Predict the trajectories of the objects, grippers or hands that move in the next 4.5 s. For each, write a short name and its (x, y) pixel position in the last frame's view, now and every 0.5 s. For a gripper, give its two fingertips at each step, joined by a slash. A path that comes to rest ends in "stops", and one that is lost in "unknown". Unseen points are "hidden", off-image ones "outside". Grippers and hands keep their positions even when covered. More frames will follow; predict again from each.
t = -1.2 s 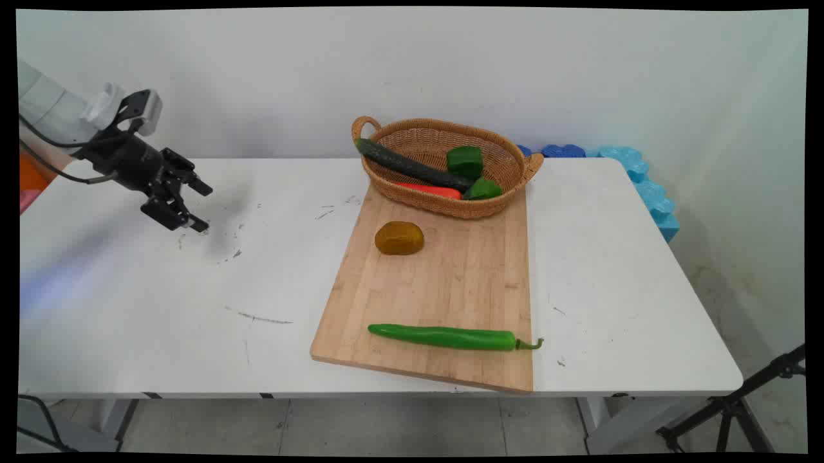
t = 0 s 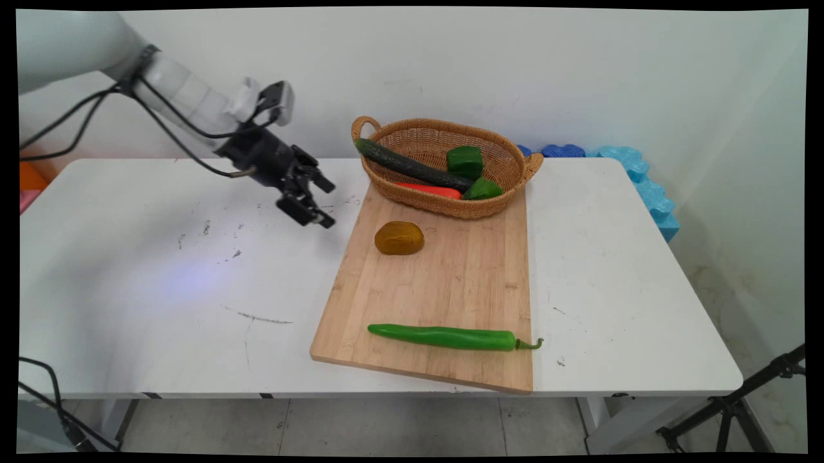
brown kiwi fruit: (399, 238) (399, 238) (399, 238) (401, 238) (403, 231) (405, 219) (408, 188) (408, 145) (406, 119) (411, 120)
black robot gripper: (331, 224)/(332, 188) (357, 232)/(356, 197) (382, 240)/(380, 207) (397, 245)/(394, 218) (401, 239)/(399, 217) (402, 228)/(400, 204) (406, 197)/(401, 173) (408, 154)/(400, 131) (408, 129)/(400, 108) (413, 129)/(404, 111)

